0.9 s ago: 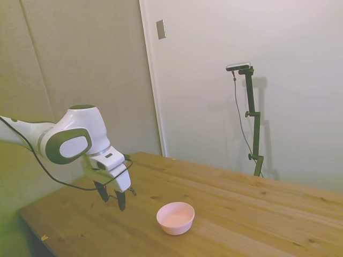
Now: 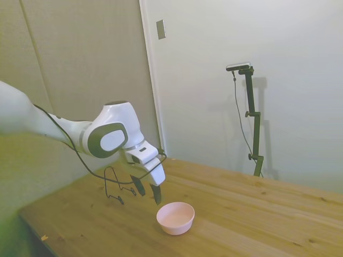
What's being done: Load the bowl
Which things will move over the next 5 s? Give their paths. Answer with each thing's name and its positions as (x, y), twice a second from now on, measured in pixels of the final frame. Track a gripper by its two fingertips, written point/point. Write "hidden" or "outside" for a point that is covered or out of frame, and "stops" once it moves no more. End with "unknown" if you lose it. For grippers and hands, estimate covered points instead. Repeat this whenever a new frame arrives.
pink bowl: (176, 218) (176, 218) (176, 218) (176, 218) (174, 217) (174, 214) (152, 193) (135, 180) (122, 172) (121, 170) (119, 173)
robot gripper: (143, 196)/(158, 205) (156, 202)/(170, 211) (157, 209)/(171, 219) (160, 212)/(170, 220) (163, 215)/(166, 217) (161, 209)/(164, 211) (139, 188)/(142, 189) (122, 174)/(124, 175) (110, 164)/(112, 166) (109, 161)/(110, 163) (107, 164)/(109, 166)

